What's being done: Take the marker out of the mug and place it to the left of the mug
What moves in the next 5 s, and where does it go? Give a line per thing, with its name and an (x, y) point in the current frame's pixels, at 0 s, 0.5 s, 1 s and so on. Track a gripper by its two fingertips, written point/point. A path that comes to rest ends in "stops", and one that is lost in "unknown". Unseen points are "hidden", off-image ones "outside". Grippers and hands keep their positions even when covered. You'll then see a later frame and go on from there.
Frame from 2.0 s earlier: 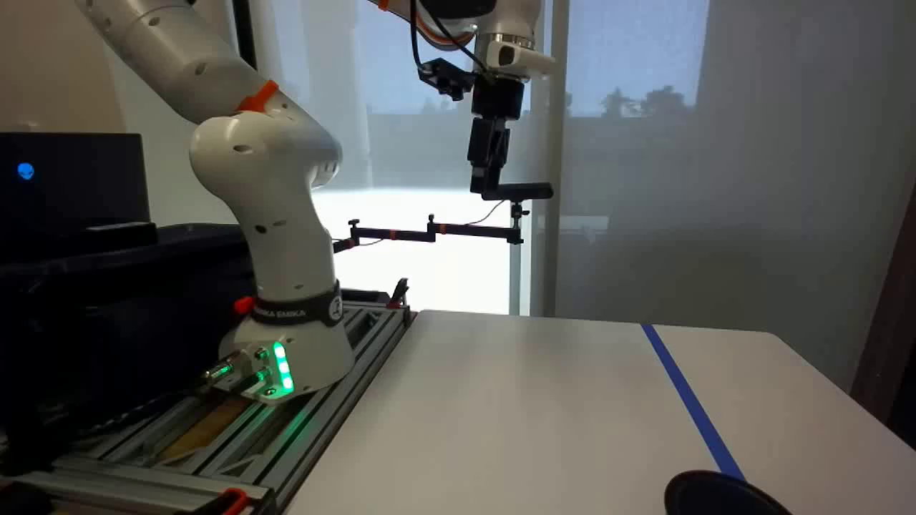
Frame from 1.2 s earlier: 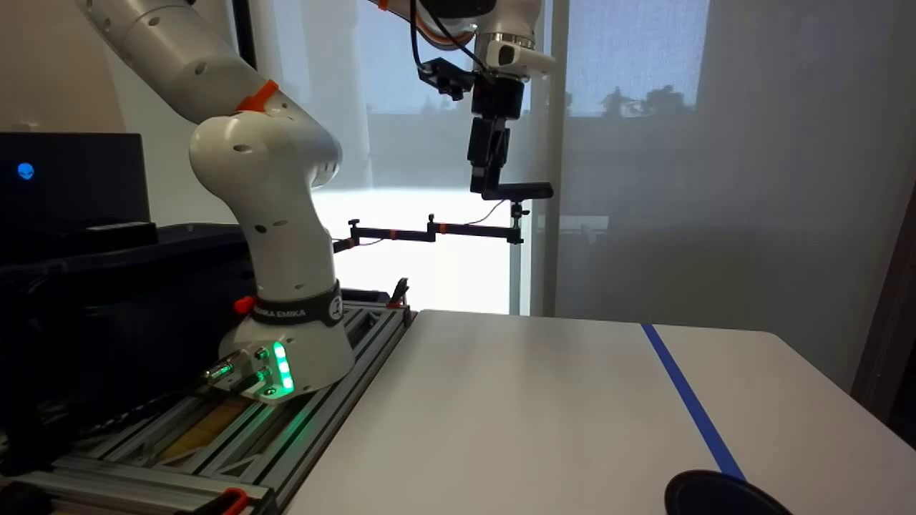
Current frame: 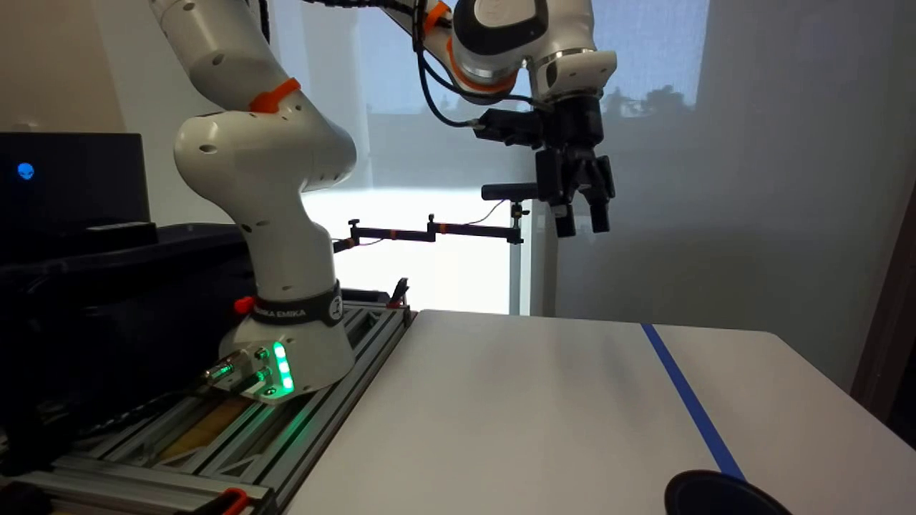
gripper: (569, 238)/(600, 234) (596, 269)/(639, 270) (588, 309)/(641, 312) (631, 319)/(679, 307) (654, 372)/(715, 352) (676, 438)/(745, 413) (718, 485)/(788, 452) (747, 498)/(814, 460) outside/(790, 498) outside outside

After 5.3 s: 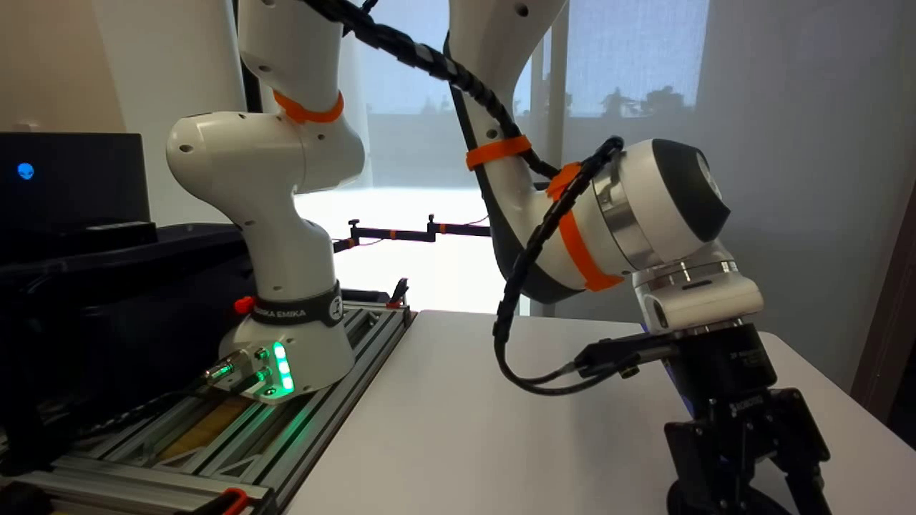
orange and white Expo marker: hidden hidden hidden hidden hidden hidden hidden (771, 509) (747, 449) (679, 439) (615, 436)
gripper: outside outside/(856, 510) outside outside outside outside outside outside (771, 464)/(780, 455) (703, 422)/(705, 412) (636, 442)/(636, 433)

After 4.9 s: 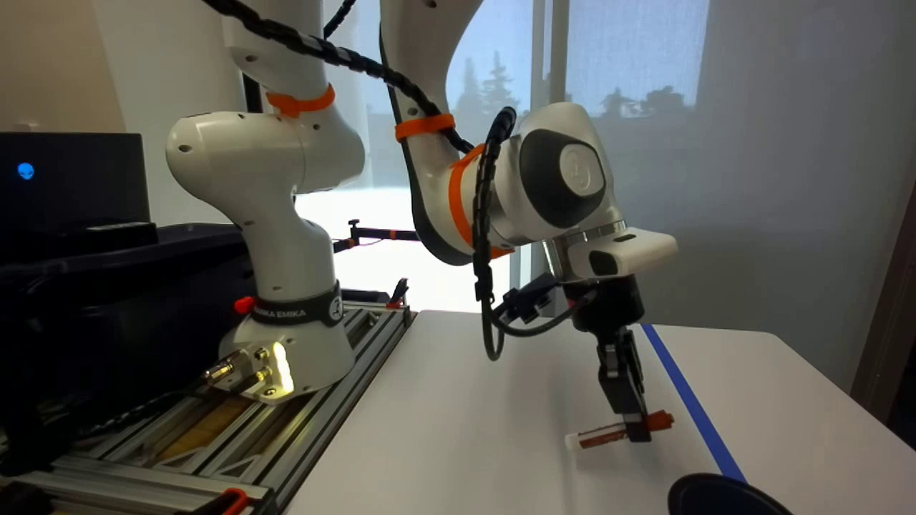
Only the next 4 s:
orange and white Expo marker: (620, 431) (588, 464) (584, 484) (588, 506) (587, 511) stops
gripper: (643, 437)/(643, 428) (603, 476)/(602, 466) (605, 487)/(603, 475) (619, 492)/(611, 455) (620, 473)/(617, 431) (567, 458)/(578, 424) (559, 419)/(567, 386) (575, 398)/(569, 359) (576, 396)/(567, 356)

